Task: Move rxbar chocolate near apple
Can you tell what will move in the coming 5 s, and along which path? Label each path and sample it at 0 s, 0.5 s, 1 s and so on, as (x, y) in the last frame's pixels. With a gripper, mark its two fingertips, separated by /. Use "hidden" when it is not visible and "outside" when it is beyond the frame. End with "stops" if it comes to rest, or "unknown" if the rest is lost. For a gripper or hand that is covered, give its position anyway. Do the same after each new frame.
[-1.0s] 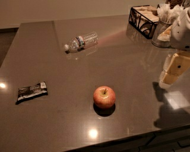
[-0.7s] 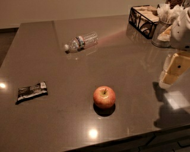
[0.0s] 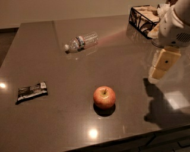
robot gripper with tan fingers: (153, 81)/(151, 70) (137, 80)/(136, 69) (118, 79)/(117, 69) (98, 76)/(97, 66) (82, 80)/(81, 69) (72, 84)/(72, 73) (71, 85)/(71, 73) (62, 87)/(62, 76) (54, 90)/(53, 78) (49, 95)/(48, 83) (44, 104)/(42, 89)

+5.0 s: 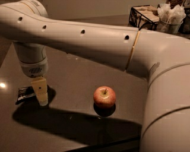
black rxbar chocolate bar: (32, 92) (32, 92) (32, 92) (32, 90) (32, 84) (45, 75) (58, 73) (69, 74) (77, 79) (81, 81) (84, 82)
robot gripper with tan fingers: (44, 104)/(42, 89) (39, 103)/(38, 88) (34, 102)/(34, 86) (31, 98)/(30, 84) (30, 89)/(30, 83) (42, 80)/(42, 75) (54, 77)/(55, 72) (65, 78)/(66, 72) (73, 83)/(75, 77) (76, 85)/(78, 79) (78, 86)/(81, 80)

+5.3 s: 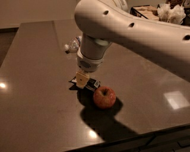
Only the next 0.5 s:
robot gripper with tan fingers: (80, 87)/(83, 80) (77, 93)/(86, 77)

